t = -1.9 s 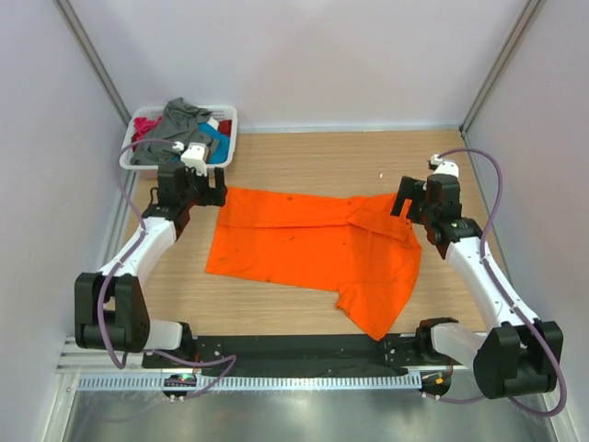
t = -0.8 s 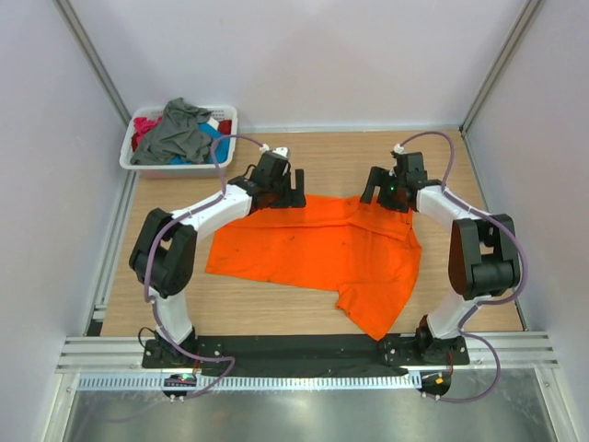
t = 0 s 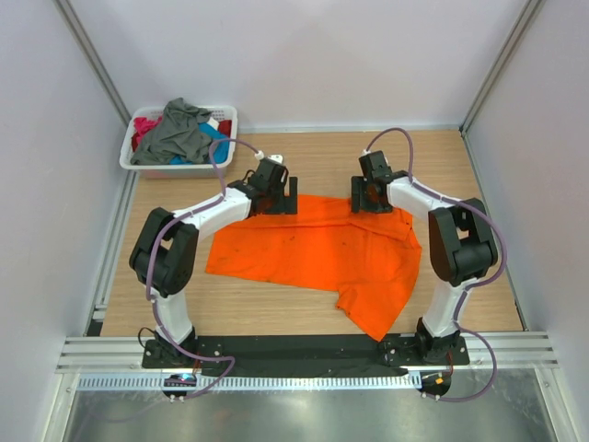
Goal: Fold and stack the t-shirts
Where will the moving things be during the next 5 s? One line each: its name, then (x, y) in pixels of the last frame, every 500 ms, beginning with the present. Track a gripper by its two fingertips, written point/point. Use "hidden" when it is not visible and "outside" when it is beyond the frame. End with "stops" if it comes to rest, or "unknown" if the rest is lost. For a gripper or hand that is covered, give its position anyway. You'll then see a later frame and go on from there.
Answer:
robot's left gripper: (266, 209)/(294, 209) (262, 210)/(290, 210) (259, 211)/(287, 211) (272, 215)/(299, 217) (347, 199)/(366, 206) (356, 208)/(373, 215) (362, 209)/(375, 214) (366, 214)/(370, 215) (364, 215)/(364, 215) (363, 217)/(363, 217) (359, 236)/(359, 237)
robot's right gripper: (356, 211)/(376, 211) (363, 213)/(370, 213) (364, 220)/(366, 220) (364, 211)/(384, 215) (397, 191)/(407, 196) (385, 200)/(393, 203) stops

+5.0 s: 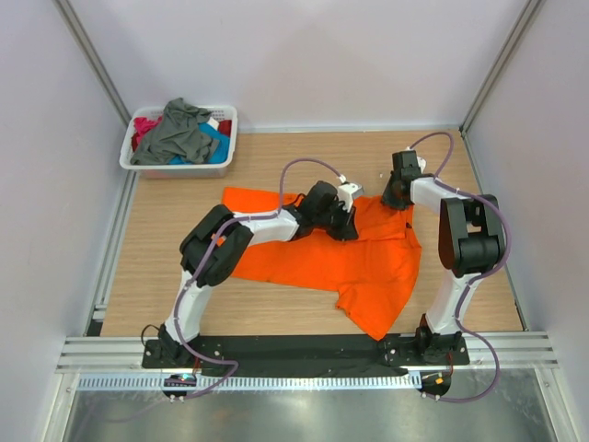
robot's left gripper: (358, 237)/(359, 237) (350, 242)/(360, 254) (375, 214)/(389, 221) (372, 233)/(389, 237) (381, 234)/(398, 237) (393, 242)/(407, 247) (388, 250)/(401, 258) (347, 203)/(366, 207) (270, 199)/(292, 196) (250, 211)/(272, 206) (253, 214)/(274, 210)
robot's right gripper: (385, 204)/(392, 206) (385, 203)/(392, 206) (385, 203)/(392, 206) (385, 203)/(392, 206) (385, 203)/(391, 206) (385, 203)/(392, 206) (385, 203)/(392, 206) (380, 197)/(405, 206) (386, 186)/(414, 199) (381, 206)/(407, 219) (385, 201)/(410, 215)

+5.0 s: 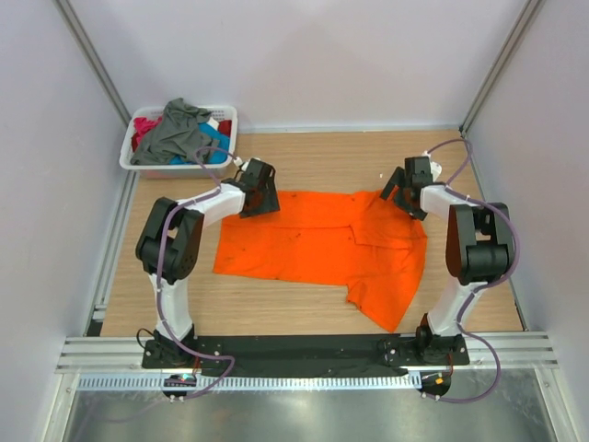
orange t-shirt: (331, 243) (340, 229) (342, 226) (342, 226) (342, 226) (342, 226) (342, 226) (342, 226) (342, 226) (342, 223) (339, 215)
robot's left gripper: (254, 214)/(274, 209) (265, 198)/(286, 194) (237, 197)/(259, 188) (216, 256)/(232, 245) (224, 258)/(236, 250) (229, 259)/(233, 255) (231, 256)/(232, 256) (231, 255)/(232, 255) (231, 255)/(232, 255) (232, 251)/(232, 251) (233, 230)/(234, 230)
robot's right gripper: (386, 199)/(411, 213) (394, 180)/(418, 193) (425, 164)/(454, 184) (417, 255)/(440, 279) (412, 265)/(429, 290) (409, 266)/(425, 291) (408, 266)/(423, 290) (404, 282)/(417, 302) (408, 293)/(413, 299) (412, 273)/(412, 273) (415, 235)/(415, 235)

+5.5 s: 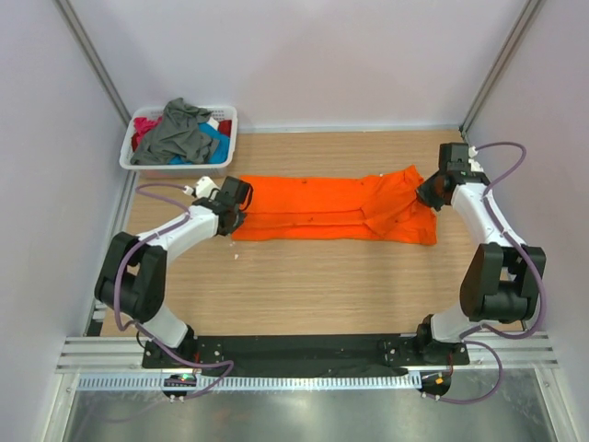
orange t-shirt: (337, 207) (337, 205) (337, 204) (337, 203) (337, 201) (337, 201) (337, 201) (336, 201) (331, 206) (320, 216) (309, 222)
robot's left gripper: (232, 223)/(233, 222) (230, 217)/(230, 217) (231, 209)/(231, 209) (231, 205)/(232, 204) (232, 202)/(232, 202) (221, 199)/(241, 184) (255, 162)/(284, 166) (267, 199)/(292, 206) (267, 220)/(295, 225) (285, 270)/(315, 277) (311, 297)/(344, 299)
robot's right gripper: (420, 199)/(420, 199) (418, 197)/(418, 197) (416, 191)/(416, 191) (414, 189)/(414, 189) (413, 190)/(413, 190) (402, 161)/(425, 177) (386, 164)/(411, 182) (385, 190)/(408, 207) (382, 179)/(405, 194) (347, 157)/(371, 164) (316, 157)/(341, 159)

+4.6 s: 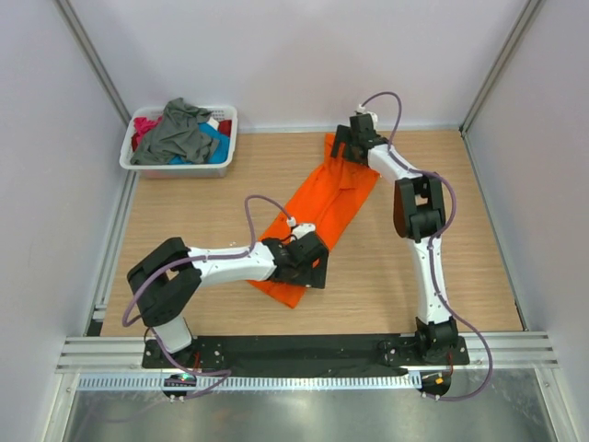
orange t-shirt: (318, 218) (307, 223) (301, 227) (301, 227) (305, 225) (311, 223) stops
robot's left gripper: (289, 280)/(320, 284) (308, 297)/(341, 299) (276, 251)/(311, 255) (276, 263)/(307, 273) (284, 277)/(315, 284) (305, 284)/(336, 292) (284, 232)/(316, 230) (254, 286)/(280, 277) (264, 302)/(285, 293) (271, 298)/(284, 293) (275, 295)/(275, 295)
robot's right gripper: (334, 155)/(359, 161) (312, 157)/(337, 159) (307, 143)/(334, 146) (316, 164)/(342, 169) (310, 172)/(336, 175) (301, 164)/(326, 167) (310, 107)/(340, 112) (349, 248)/(370, 257) (345, 287)/(358, 297) (339, 292)/(350, 301) (346, 297)/(346, 297)

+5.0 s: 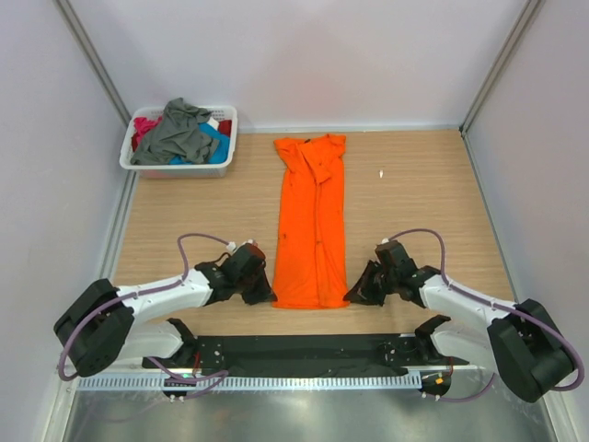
orange t-shirt: (311, 223) (311, 198) (310, 192) stops
robot's left gripper: (275, 297)/(275, 297) (282, 230)/(282, 230) (278, 213)/(278, 213) (282, 197)/(282, 197) (284, 199)/(284, 199) (279, 187)/(292, 178) (265, 180)/(289, 168) (262, 243)/(285, 234) (268, 241)/(285, 234) (275, 239)/(282, 236) (278, 245)/(278, 245)
robot's right gripper: (345, 299)/(346, 299) (327, 237)/(327, 237) (338, 204)/(338, 204) (342, 193)/(342, 193) (343, 200)/(344, 201) (331, 179)/(347, 191) (336, 169)/(356, 182) (339, 233)/(361, 243) (335, 233)/(352, 241) (339, 236)/(343, 238) (343, 245)/(343, 245)

